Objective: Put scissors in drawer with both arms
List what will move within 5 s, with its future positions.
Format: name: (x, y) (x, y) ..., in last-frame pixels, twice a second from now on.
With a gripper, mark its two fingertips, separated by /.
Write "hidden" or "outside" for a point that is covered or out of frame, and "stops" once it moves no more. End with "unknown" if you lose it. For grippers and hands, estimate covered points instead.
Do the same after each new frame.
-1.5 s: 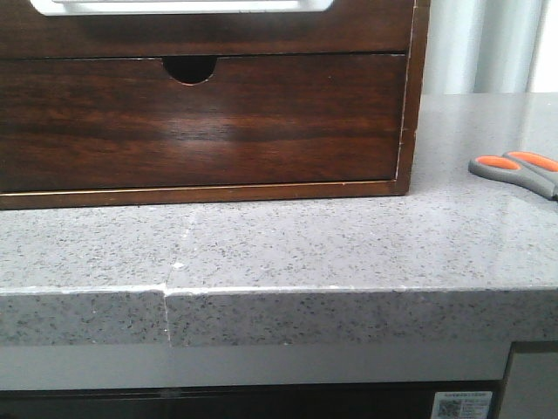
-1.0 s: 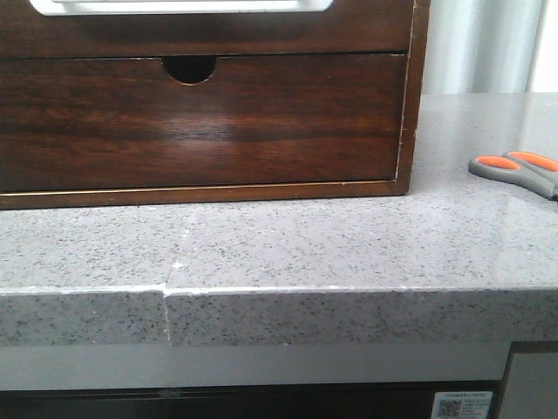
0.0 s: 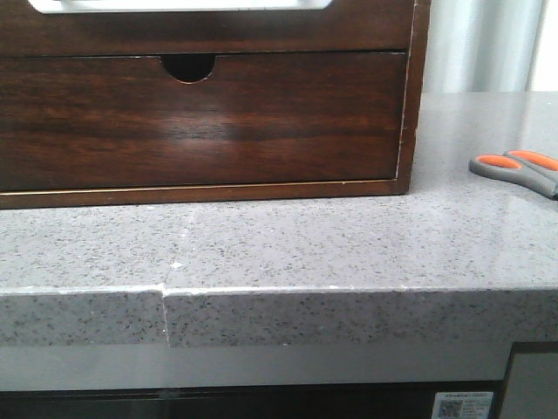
left gripper: outside outside outside outside outside outside outside (113, 12)/(108, 0) (103, 8)/(112, 0) (95, 5)/(108, 0) (85, 2)/(92, 0)

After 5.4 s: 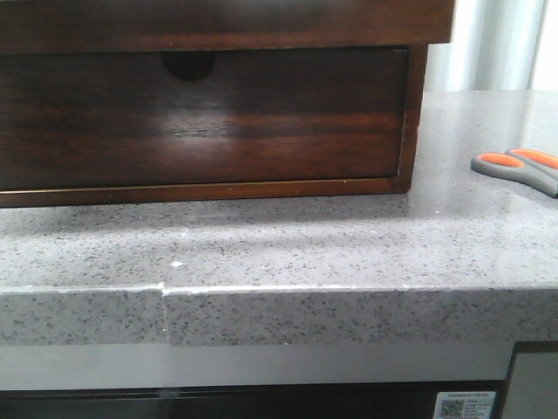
wooden drawer with white handle: (218, 24) (234, 28) (239, 37) stops
right gripper: outside outside outside outside outside outside (537, 163)/(556, 157) (522, 186)/(556, 179) (535, 196)/(556, 189) (550, 192)/(556, 186) (555, 182)/(556, 177)

